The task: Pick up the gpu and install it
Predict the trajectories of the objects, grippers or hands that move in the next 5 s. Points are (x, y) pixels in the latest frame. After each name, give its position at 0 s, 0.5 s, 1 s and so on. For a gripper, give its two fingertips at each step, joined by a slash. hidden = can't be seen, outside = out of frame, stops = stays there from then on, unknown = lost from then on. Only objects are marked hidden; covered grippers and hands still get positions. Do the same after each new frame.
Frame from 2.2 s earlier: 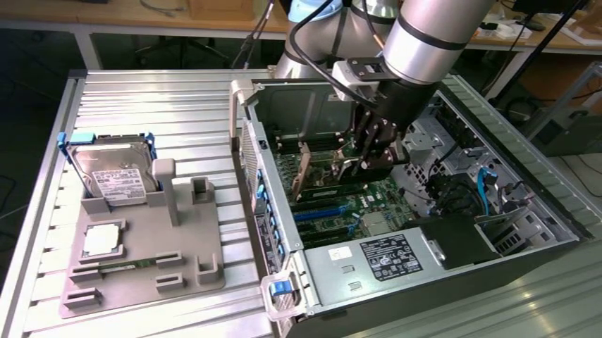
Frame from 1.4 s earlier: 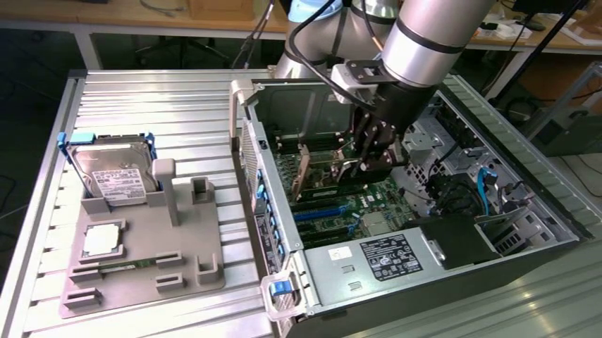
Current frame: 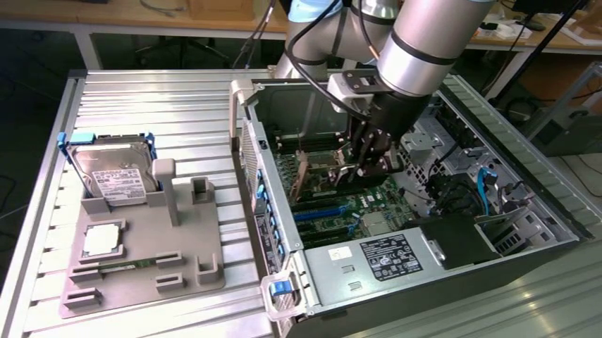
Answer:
graphics card: (339, 179) (338, 180) (338, 180) (338, 181) (338, 181) (338, 181) (336, 183) (333, 186) (331, 188) stops
gripper: (351, 169)/(354, 177) (350, 170)/(354, 178) (350, 170)/(354, 179) (350, 170)/(354, 179) (350, 170)/(354, 179) (349, 171)/(353, 180) (347, 174)/(350, 183) (343, 176)/(346, 185) (339, 178)/(343, 187) stops

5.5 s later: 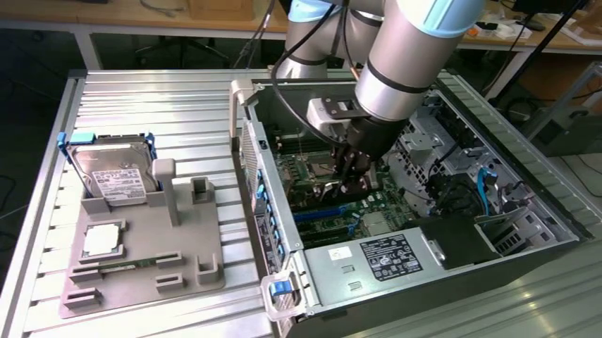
graphics card: (327, 193) (326, 195) (325, 196) (324, 198) (324, 200) (324, 201) (324, 202) stops
gripper: (335, 185)/(339, 193) (333, 186)/(336, 195) (331, 188)/(335, 196) (328, 191)/(332, 200) (327, 192)/(330, 201) (327, 193)/(330, 202) (327, 195)/(330, 204) (326, 197)/(330, 205) (325, 198)/(329, 207) stops

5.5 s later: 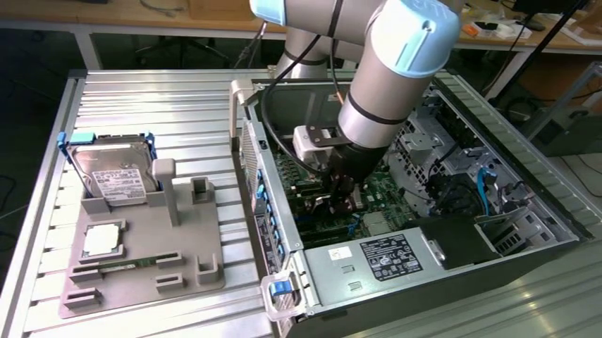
gripper: (323, 198)/(328, 213) (325, 191)/(331, 207) (327, 184)/(334, 200) (329, 188)/(332, 196) (330, 191)/(330, 192) stops

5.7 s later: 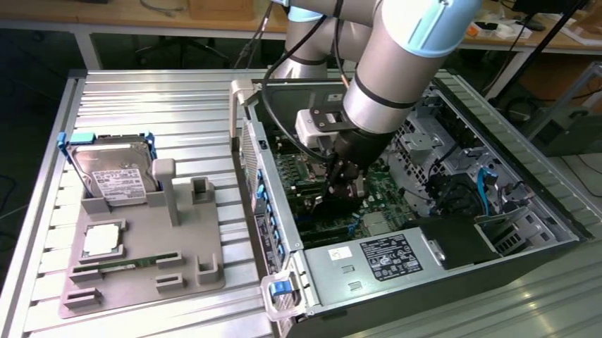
gripper: (327, 194)/(327, 195) (327, 195)/(327, 195) (327, 193)/(327, 194) (329, 188)/(329, 189) (323, 188)/(323, 188) (313, 189)/(314, 189) (307, 188)/(307, 188) (301, 186)/(301, 186) (294, 186)/(294, 187) (289, 187)/(289, 187) (287, 187)/(287, 187)

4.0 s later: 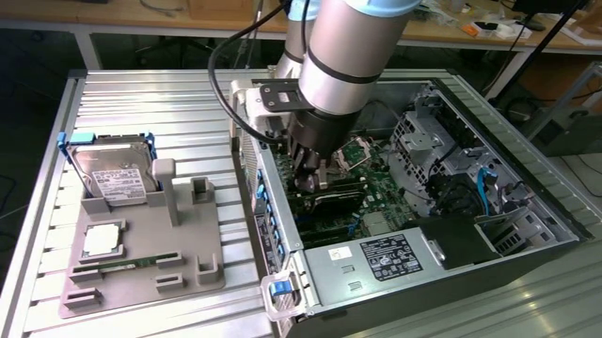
gripper: (294, 186)/(294, 187) (289, 187)/(289, 187) (287, 187)/(287, 187) (284, 187)/(284, 187) stops

